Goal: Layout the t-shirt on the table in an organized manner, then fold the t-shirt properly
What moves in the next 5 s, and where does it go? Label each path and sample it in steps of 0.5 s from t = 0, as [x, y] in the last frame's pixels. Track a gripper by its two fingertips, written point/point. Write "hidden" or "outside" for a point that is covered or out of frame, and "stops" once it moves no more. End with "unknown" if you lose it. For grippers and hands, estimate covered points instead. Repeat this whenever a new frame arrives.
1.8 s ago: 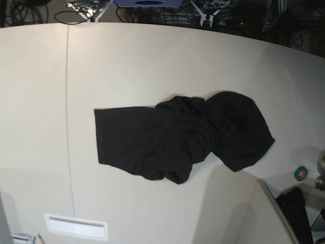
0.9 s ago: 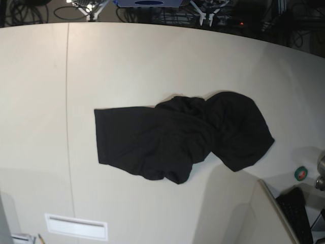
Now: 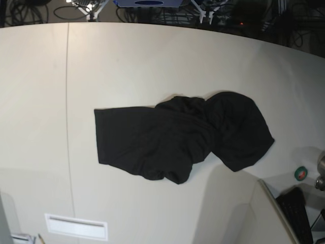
black t-shirt: [184, 135] [184, 135] [184, 135] [184, 135] [184, 135] [184, 135] [184, 135] [184, 135] [182, 132] [180, 129] [168, 124]
robot's left gripper: [200, 1]/[199, 1] outside outside [243, 27]/[243, 27] [229, 82]/[224, 81] [232, 119]/[212, 121] [262, 112]/[245, 118] [281, 87]/[266, 95] [277, 95]/[261, 101] [278, 94]/[262, 101] [280, 94]/[263, 100]
robot's right gripper: [97, 3]/[97, 3] outside outside [66, 53]/[65, 53] [85, 136]/[62, 136] [100, 143]/[79, 142] [92, 134]/[92, 134] [99, 134]/[84, 134] [114, 142]/[99, 145] [89, 119]/[88, 119] [68, 96]/[66, 96]

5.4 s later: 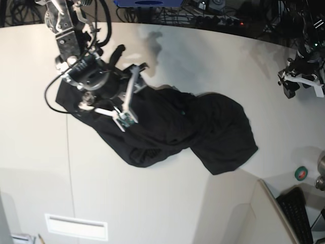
robot's left gripper: [303, 88]/[288, 97] [302, 88]/[287, 97] [302, 88]/[287, 97] [285, 99]/[268, 106] [238, 122]/[238, 122] [230, 90]/[230, 90] [239, 102]/[239, 102] [318, 78]/[318, 78] [323, 74]/[323, 74] [323, 75]/[322, 75] [264, 92]/[264, 92]
robot's right gripper: [140, 104]/[119, 116] [199, 115]/[180, 128] [176, 120]/[175, 120] [120, 113]/[119, 113] [107, 94]/[107, 94] [65, 143]/[64, 143] [76, 159]/[76, 160] [175, 73]/[156, 82] [189, 85]/[169, 90] [198, 88]/[179, 94] [189, 93]/[169, 101]

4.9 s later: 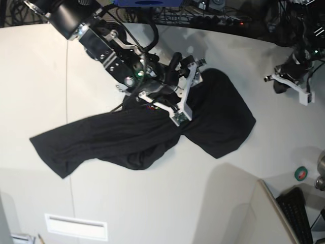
black t-shirt: [154, 124] [154, 124] [146, 125] [120, 124] [114, 122] [114, 122] [114, 122] [110, 128] [104, 135] [93, 140] [83, 144]
robot's left gripper: [277, 92]/[277, 92] [248, 82]/[223, 86] [193, 84]/[191, 84] [108, 93]/[106, 92] [111, 100]/[92, 77] [263, 101]/[248, 101] [287, 97]/[268, 101] [286, 97]/[267, 102] [264, 103]/[244, 105] [189, 119]/[167, 114] [120, 119]/[120, 119]
robot's right gripper: [198, 87]/[178, 95] [129, 116]/[108, 118] [108, 126]/[87, 125] [35, 133]/[19, 124] [31, 133]/[14, 123] [108, 106]/[88, 105] [111, 93]/[92, 92] [107, 102]/[105, 102] [84, 187]/[82, 187] [17, 195]/[15, 195] [10, 186]/[9, 185]

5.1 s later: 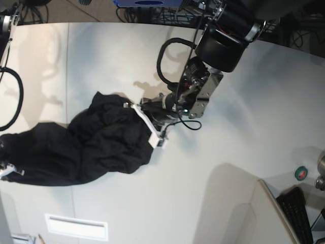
black t-shirt: [81, 145] [96, 142] [101, 137] [98, 134] [98, 134] [106, 132] [111, 142] [106, 172] [85, 195] [98, 166] [111, 147]
robot's left gripper: [137, 119]/[137, 119] [225, 139]/[225, 139] [229, 118]/[223, 118] [141, 115]/[118, 92] [127, 124]/[109, 102] [135, 108]/[134, 108] [214, 130]/[213, 129] [185, 231]/[184, 231] [180, 240]/[179, 240] [187, 111]/[187, 110] [220, 123]/[194, 113]
robot's right gripper: [5, 180]/[4, 180] [8, 161]/[7, 160] [15, 119]/[13, 119] [15, 110]/[14, 109] [15, 113]/[14, 112] [15, 115]/[14, 115] [42, 119]/[40, 119] [13, 216]/[11, 215] outside [27, 115]/[26, 114] [26, 117]/[25, 116]

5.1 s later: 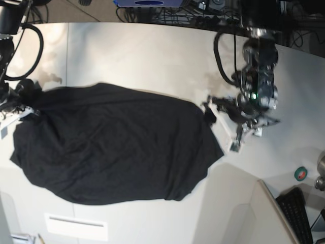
black t-shirt: [114, 143] [114, 143] [121, 139] [127, 137] [127, 137] [127, 137] [127, 137] [129, 141] [131, 145] stops
robot's left gripper: [230, 131]/[205, 123] [194, 160]/[194, 160] [221, 144]/[221, 144] [254, 102]/[254, 102] [256, 99]/[256, 99] [268, 88]/[250, 102] [253, 103]/[239, 112] [255, 113]/[255, 114] [252, 128]/[252, 128] [244, 124]/[244, 124] [246, 120]/[245, 120]
robot's right gripper: [26, 117]/[24, 117] [26, 118]/[24, 117] [25, 118]/[24, 118] [26, 117]/[25, 117] [26, 117]/[25, 116] [26, 117]/[25, 116] [26, 117]/[25, 116] [38, 123]/[37, 122] [60, 169]/[58, 169] [50, 170]/[35, 165] [42, 126]/[31, 121]

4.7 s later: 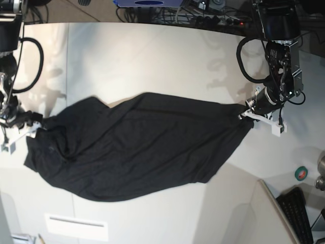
black t-shirt: [133, 145] [133, 145] [133, 145] [129, 139] [126, 135] [124, 132] [124, 131] [124, 130] stops
robot's left gripper: [246, 120]/[246, 120] [246, 120]/[245, 120] [246, 120]/[246, 120] [248, 114]/[248, 114] [249, 115]/[248, 116] [253, 113]/[252, 113] stops
robot's right gripper: [37, 137]/[24, 132] [42, 128]/[32, 124] [40, 123]/[40, 123] [41, 81]/[40, 81] [50, 58]/[47, 57] [35, 96]/[29, 93] [32, 90]/[32, 90] [40, 93]/[40, 93] [30, 96]/[30, 96] [22, 117]/[22, 117] [2, 121]/[2, 121]

